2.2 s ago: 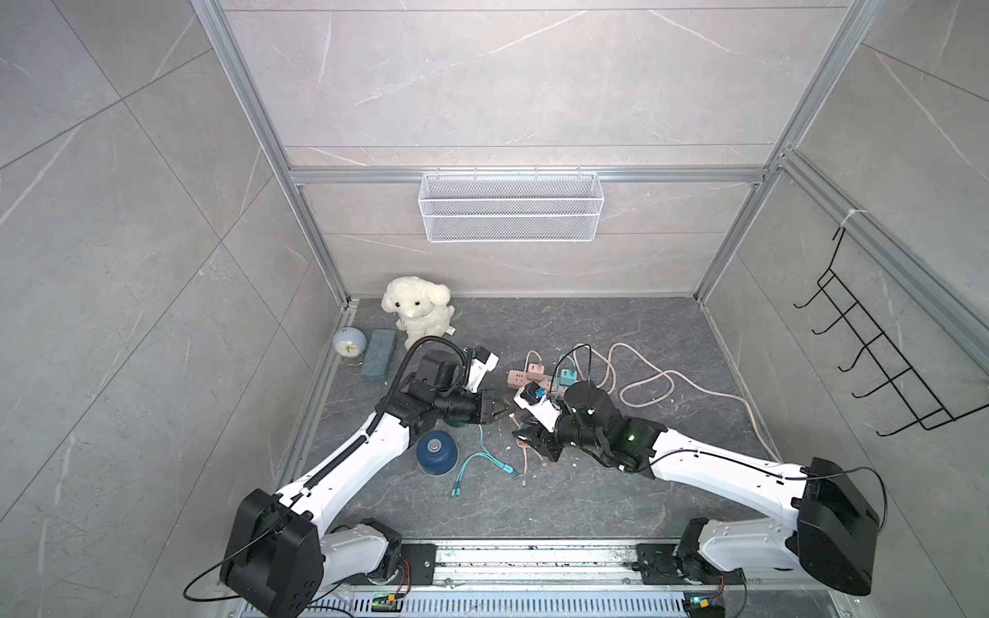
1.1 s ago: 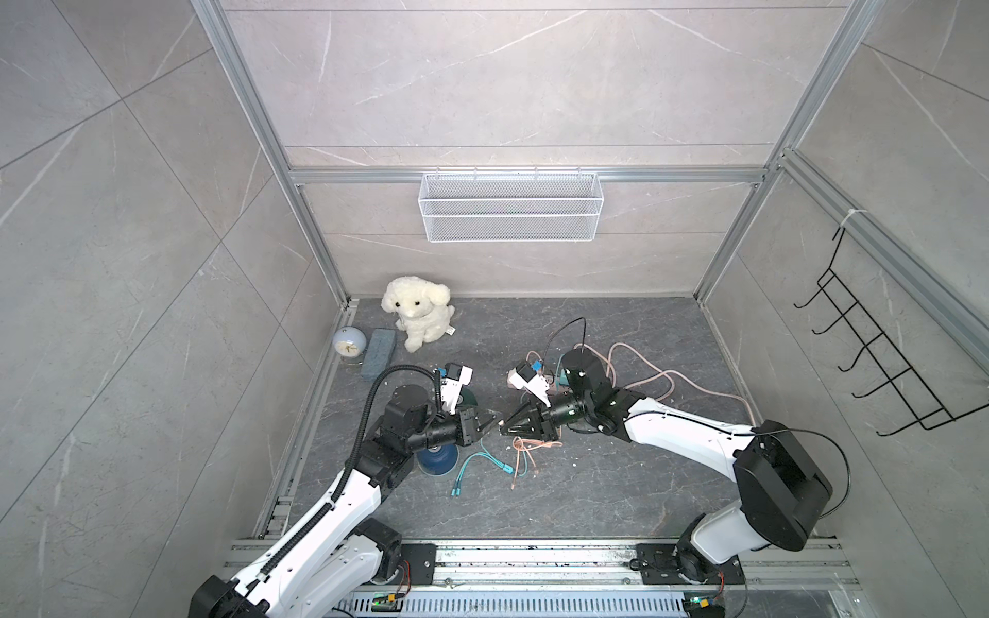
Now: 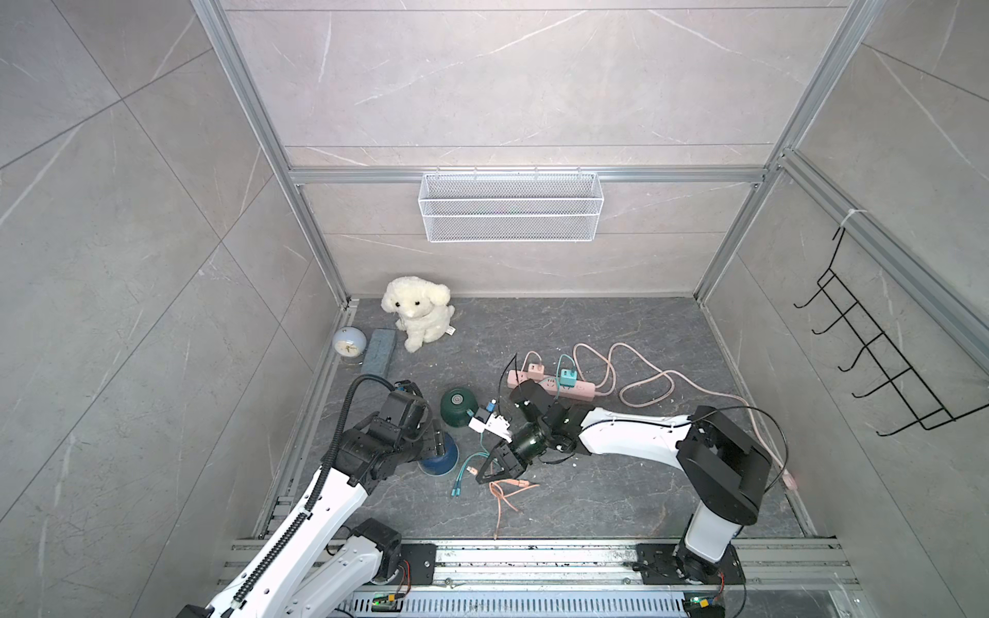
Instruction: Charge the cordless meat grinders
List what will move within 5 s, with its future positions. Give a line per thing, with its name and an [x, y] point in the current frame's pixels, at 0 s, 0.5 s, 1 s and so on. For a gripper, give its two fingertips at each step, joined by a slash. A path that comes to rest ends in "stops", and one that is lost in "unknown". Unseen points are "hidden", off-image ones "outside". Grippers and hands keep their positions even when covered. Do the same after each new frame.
robot's right gripper: [478, 480]/[478, 480] [465, 485]/[466, 485] [461, 480]/[461, 480] [461, 470]/[461, 470] stops

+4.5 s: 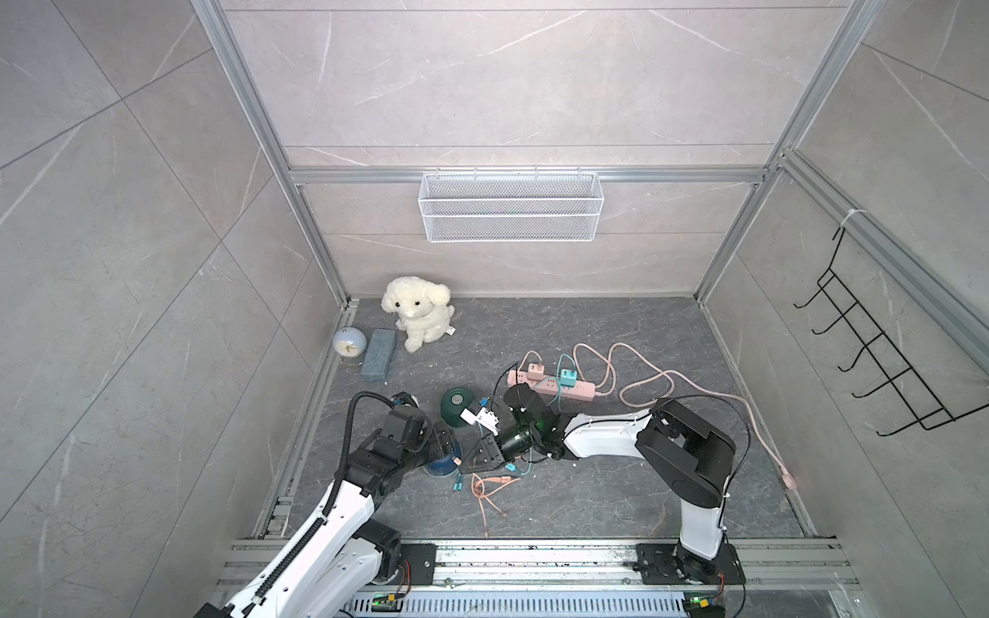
robot's right gripper: [460, 471]/[461, 471] [460, 471]/[461, 471] [459, 469]/[460, 469] [458, 466]/[458, 466] [454, 463]/[456, 463] [473, 452]/[483, 450] [475, 460]/[485, 456] [466, 469]/[472, 465] [460, 470]/[464, 468] [454, 465]/[455, 465] [452, 465]/[459, 464]

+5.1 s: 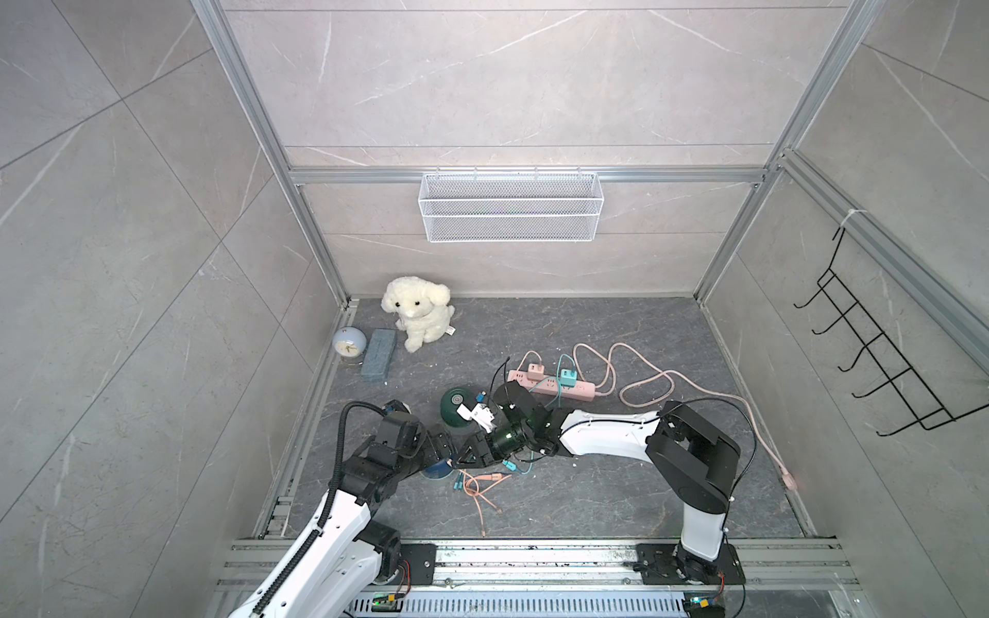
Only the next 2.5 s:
robot's left gripper: [418, 452]/[451, 435] [406, 431]/[442, 415] [352, 423]/[386, 397] [349, 423]/[385, 406] [366, 396]/[403, 387] [367, 393]/[404, 385]
robot's right gripper: [452, 466]/[460, 464] [471, 450]/[482, 443] [547, 392]/[580, 381] [616, 386]/[656, 387] [632, 386]/[672, 390] [631, 376]/[670, 379]

